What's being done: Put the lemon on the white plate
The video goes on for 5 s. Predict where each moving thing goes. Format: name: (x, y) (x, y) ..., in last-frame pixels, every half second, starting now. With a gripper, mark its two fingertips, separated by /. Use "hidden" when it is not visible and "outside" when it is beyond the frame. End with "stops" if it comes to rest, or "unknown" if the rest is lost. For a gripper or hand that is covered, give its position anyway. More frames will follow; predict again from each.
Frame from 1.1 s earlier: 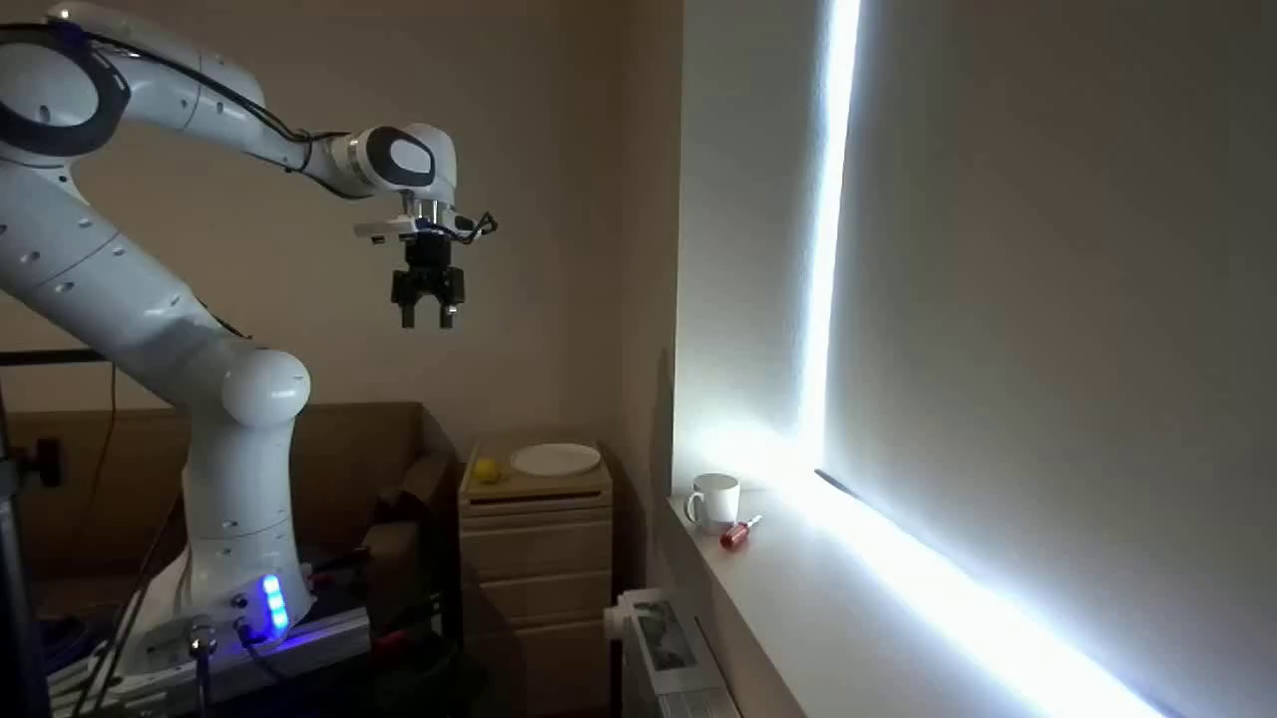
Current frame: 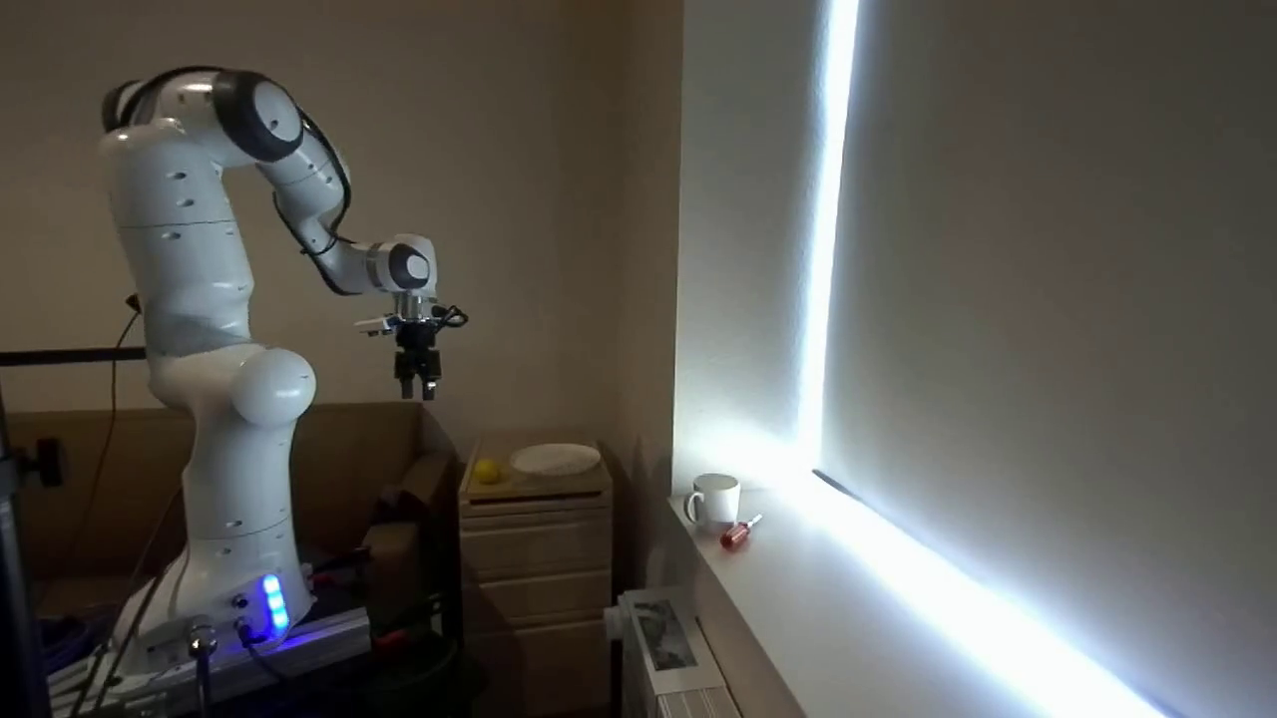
yellow lemon: (487, 471) (487, 471) (487, 471) (487, 471) (487, 471) (487, 471) (487, 471) (487, 471) (489, 469) (481, 428) (500, 427)
gripper: (430, 399)/(410, 398) (431, 405)/(414, 403) (442, 427)/(441, 420) (448, 431)/(454, 420) (468, 452)/(483, 438) (473, 462)/(492, 447) (477, 467)/(495, 451) (479, 474)/(497, 458) (482, 477)/(495, 466) (473, 441)/(485, 432) (487, 403)/(498, 394)

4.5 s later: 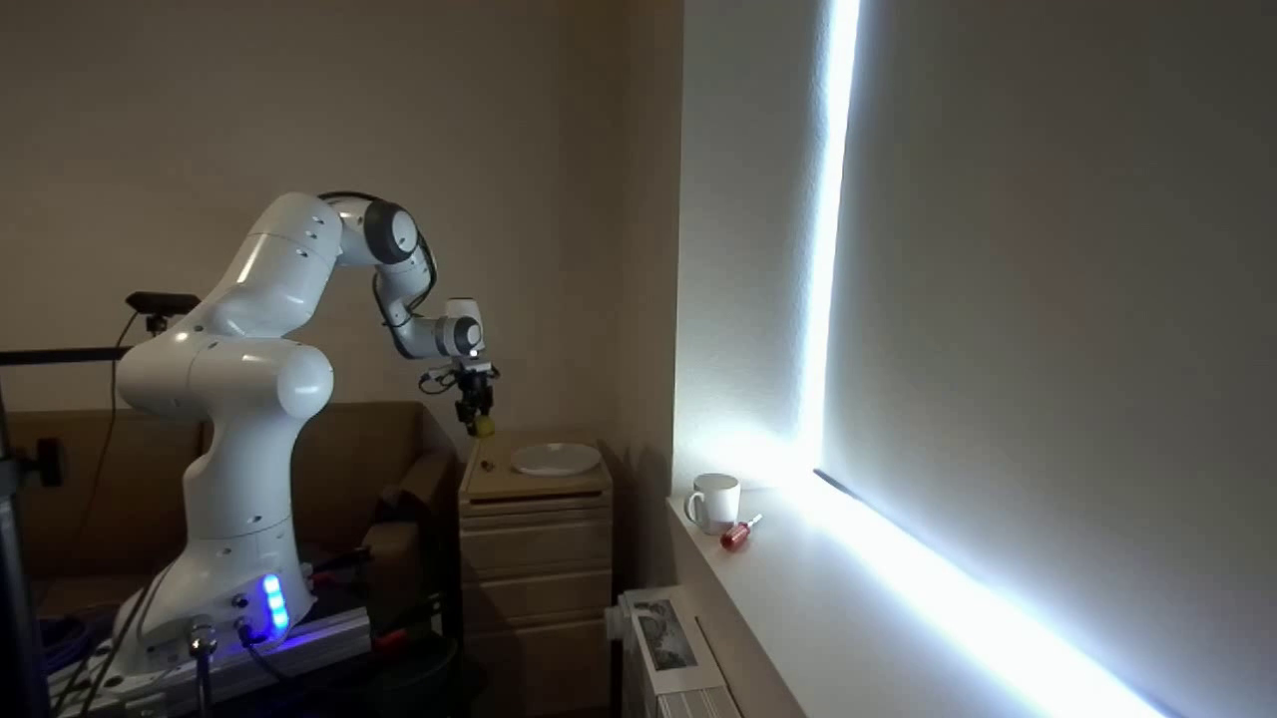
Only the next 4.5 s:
yellow lemon: (481, 425) (501, 428) (522, 430) (537, 439) (551, 449) (569, 455) (570, 453) (561, 450) stops
gripper: (474, 436)/(486, 427) (487, 403)/(498, 394) (512, 436)/(526, 426) (543, 445)/(561, 434) (540, 454)/(558, 444) (563, 462)/(583, 452) (569, 461)/(590, 454) (552, 455)/(573, 448) (547, 463)/(571, 454) (542, 451)/(569, 439)

